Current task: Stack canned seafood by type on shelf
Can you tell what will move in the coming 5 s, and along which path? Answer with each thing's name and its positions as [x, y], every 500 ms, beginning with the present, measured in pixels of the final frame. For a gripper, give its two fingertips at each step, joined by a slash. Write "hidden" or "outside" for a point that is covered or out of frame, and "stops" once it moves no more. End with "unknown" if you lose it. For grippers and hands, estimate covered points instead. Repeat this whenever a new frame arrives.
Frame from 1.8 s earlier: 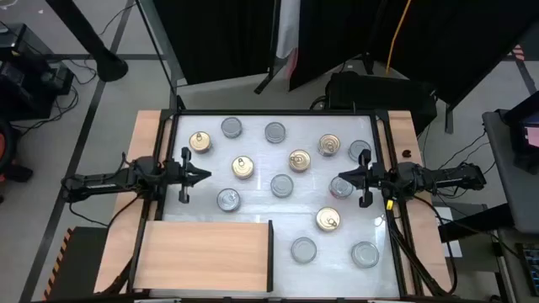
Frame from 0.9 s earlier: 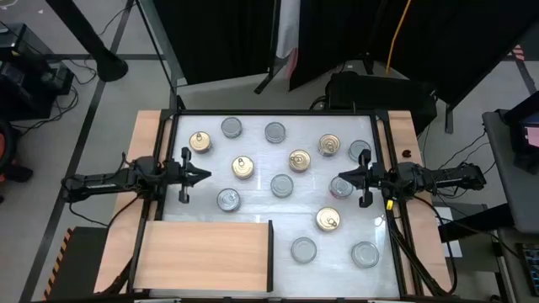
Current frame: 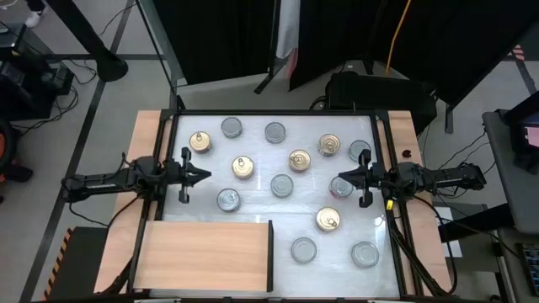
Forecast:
robot's left gripper: [212, 174]/[211, 176] [212, 174]/[212, 176] [212, 174]/[211, 176] [212, 174]/[212, 176] [212, 174]/[211, 176] [212, 174]/[211, 176] [212, 174]/[212, 176] [191, 154]/[190, 155] [161, 92]/[161, 92] [224, 103]/[224, 103] [245, 125]/[245, 126]
robot's right gripper: [338, 175]/[338, 175] [338, 175]/[338, 175] [338, 175]/[338, 175] [339, 174]/[339, 174] [360, 142]/[360, 142] [337, 117]/[337, 117] [311, 142]/[311, 142] [303, 159]/[303, 159] [310, 154]/[310, 154] [333, 151]/[333, 151] [347, 157]/[347, 157]

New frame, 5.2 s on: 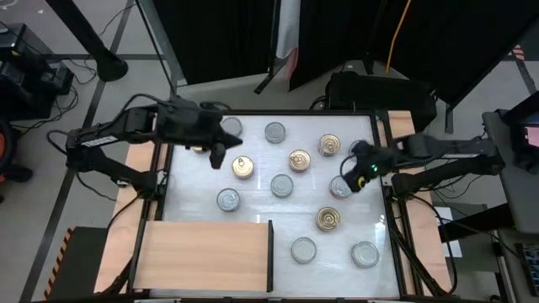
robot's right gripper: [350, 178]/[350, 178] [354, 197]/[354, 197] [349, 191]/[349, 191] [347, 196]/[347, 196] [347, 197]/[347, 197] [347, 198]/[347, 198] [349, 202]/[349, 202] [351, 204]/[355, 202] [341, 198]/[342, 182] [344, 200]/[339, 183] [341, 195]/[337, 184]

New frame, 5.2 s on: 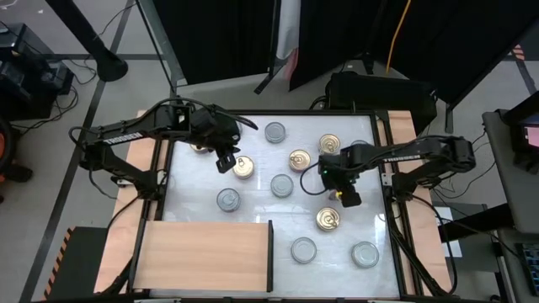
silver can with pink label: [336, 192] [309, 174] [277, 184] [245, 193] [238, 189] [238, 180] [214, 188] [168, 223] [148, 251] [149, 257] [158, 255]
robot's left gripper: [237, 143]/[239, 150] [234, 128]/[237, 134] [218, 114]/[221, 121] [211, 162]/[214, 166] [221, 180]/[230, 189] [223, 175]/[227, 179] [208, 179]/[209, 184] [152, 214]/[149, 220] [141, 241]/[135, 249] [154, 244]/[149, 251] [161, 240]/[155, 249]
robot's right gripper: [340, 193]/[338, 187] [308, 173]/[309, 167] [265, 177]/[265, 172] [245, 195]/[244, 192] [241, 184]/[241, 182] [241, 174]/[240, 172] [244, 176]/[243, 170] [251, 178]/[248, 167] [252, 191]/[250, 179] stops

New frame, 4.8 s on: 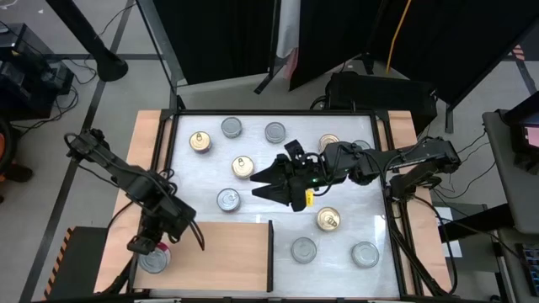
silver can with pink label: [155, 257] [162, 253] [165, 251] [165, 251] [161, 250] [157, 249] stops
robot's left gripper: [157, 243]/[151, 251] [163, 234]/[158, 244] [170, 249]/[167, 258] [160, 252]/[160, 253] [148, 250]/[147, 251] [180, 234]/[180, 235] [219, 180]/[220, 181] [213, 161]/[213, 162] [207, 177]/[207, 178] [222, 188]/[222, 189] [219, 197]/[219, 197]
robot's right gripper: [252, 192]/[250, 179] [252, 193]/[250, 180] [253, 198]/[251, 185] [254, 199]/[251, 185] [255, 203]/[252, 189] [272, 183]/[268, 172] [311, 151]/[320, 139] [298, 156]/[309, 148] [285, 148]/[295, 143] [290, 154]/[298, 146] [291, 163]/[298, 154]

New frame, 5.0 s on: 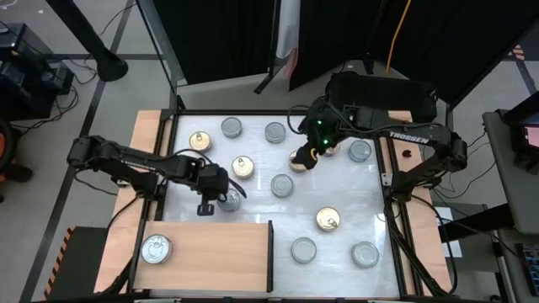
silver can with pink label: [228, 200] [228, 200] [228, 200] [228, 200] [225, 200] [220, 200] hidden hidden hidden [218, 187] hidden
robot's left gripper: [219, 197]/[219, 197] [217, 198]/[217, 198] [215, 198]/[215, 198] [217, 198]/[217, 198] [216, 200]/[216, 200] [213, 199]/[213, 199] [213, 197]/[213, 197] [213, 192]/[213, 194] [215, 194]/[214, 202] [210, 178]/[204, 189] [225, 176]/[216, 188]
robot's right gripper: [291, 163]/[298, 154] [292, 172]/[298, 162] [293, 171]/[298, 161] [293, 171]/[298, 161] [292, 171]/[298, 161] [292, 171]/[298, 161] [293, 171]/[298, 161] [293, 172]/[299, 162] [294, 172]/[299, 162] [290, 169]/[295, 158] [292, 178]/[296, 167]

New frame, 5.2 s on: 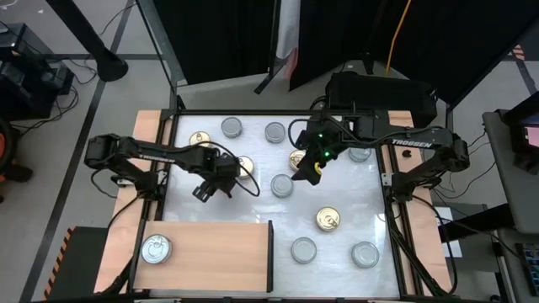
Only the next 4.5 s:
silver can with pink label: hidden [219, 173] [218, 174] [215, 179] [224, 159] [234, 138] [245, 114] [238, 113] [227, 110] [230, 115]
robot's left gripper: [225, 177]/[217, 188] [213, 153]/[223, 162] [213, 162]/[227, 170] [208, 171]/[218, 177] [207, 170]/[213, 175] [221, 116]/[223, 126] [232, 107]/[234, 119] [217, 101]/[219, 113] [216, 105]/[217, 117] [218, 107]/[219, 120]
robot's right gripper: [292, 179]/[296, 168] [291, 177]/[296, 166] [290, 173]/[294, 162] [291, 175]/[295, 164] [282, 169]/[284, 157] [263, 147]/[261, 126] [247, 127]/[253, 98] [242, 122]/[248, 102] [241, 124]/[245, 108] [241, 122]/[243, 112]

